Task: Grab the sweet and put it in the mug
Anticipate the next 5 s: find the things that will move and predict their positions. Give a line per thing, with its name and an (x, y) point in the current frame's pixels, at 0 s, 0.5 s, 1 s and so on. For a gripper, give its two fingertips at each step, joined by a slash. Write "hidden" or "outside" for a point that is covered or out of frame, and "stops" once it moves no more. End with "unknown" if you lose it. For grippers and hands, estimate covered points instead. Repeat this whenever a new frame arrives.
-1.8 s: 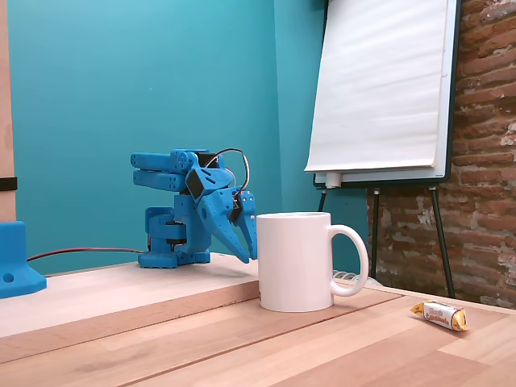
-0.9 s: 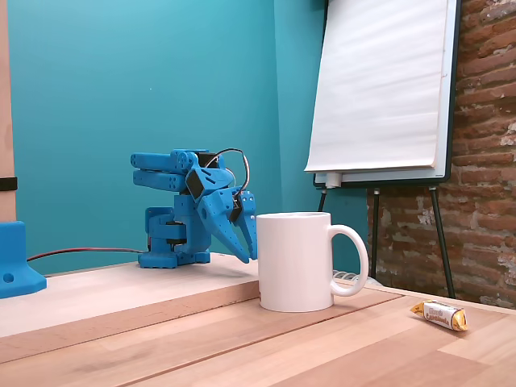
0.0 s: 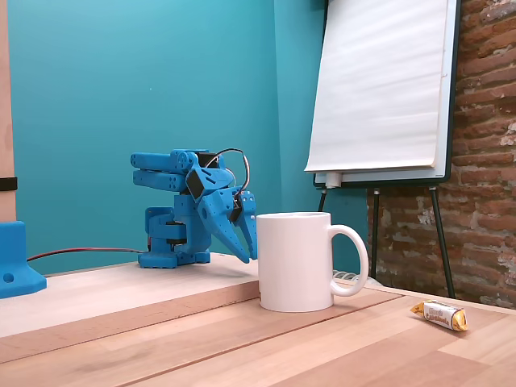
blue robot gripper: (247, 262)/(255, 259) (265, 163)/(272, 159) (290, 140)/(297, 135) (305, 162)/(313, 157) (320, 184)/(329, 179) (353, 190)/(362, 184) (389, 197)/(398, 191) (407, 235)/(416, 229) (411, 246)/(446, 229) (401, 273)/(444, 255) (404, 290)/(446, 273)

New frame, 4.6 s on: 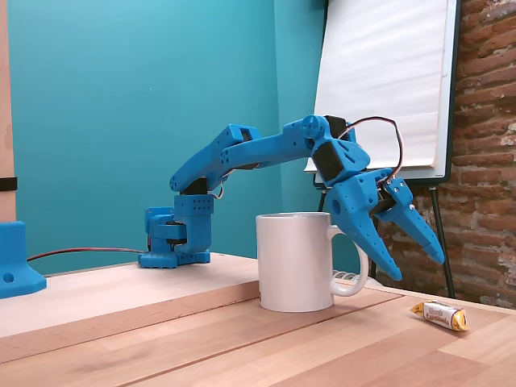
gold and white wrapped sweet: (440, 315) (440, 315) (440, 315) (440, 315) (440, 315) (440, 315) (437, 316) (429, 317) (427, 318) (405, 300) (389, 261)
blue robot gripper: (399, 279)/(442, 262) (405, 293)/(447, 275) (411, 307)/(452, 289) (418, 317)/(458, 297) (426, 321)/(466, 299) (434, 324)/(473, 300) (438, 326)/(472, 305) (435, 326)/(458, 314) (435, 327)/(453, 317) (411, 311)/(431, 303) (394, 269)/(413, 263)

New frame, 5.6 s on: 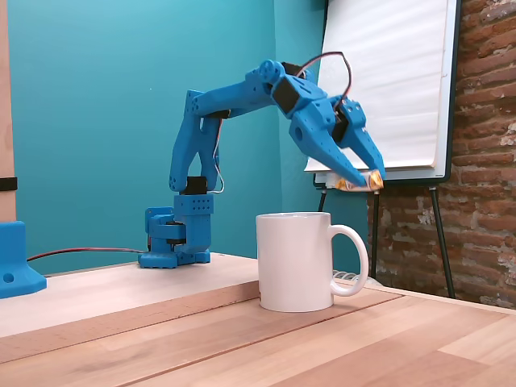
gold and white wrapped sweet: (360, 181) (316, 165) (295, 194) hidden hidden hidden hidden hidden hidden hidden hidden
blue robot gripper: (364, 185)/(383, 178) (318, 167)/(335, 162) (296, 199)/(314, 194) (289, 200)/(314, 193) (284, 197)/(316, 186) (271, 202)/(282, 199) (256, 235)/(267, 231) (252, 248)/(262, 244) (248, 260)/(256, 256) stops

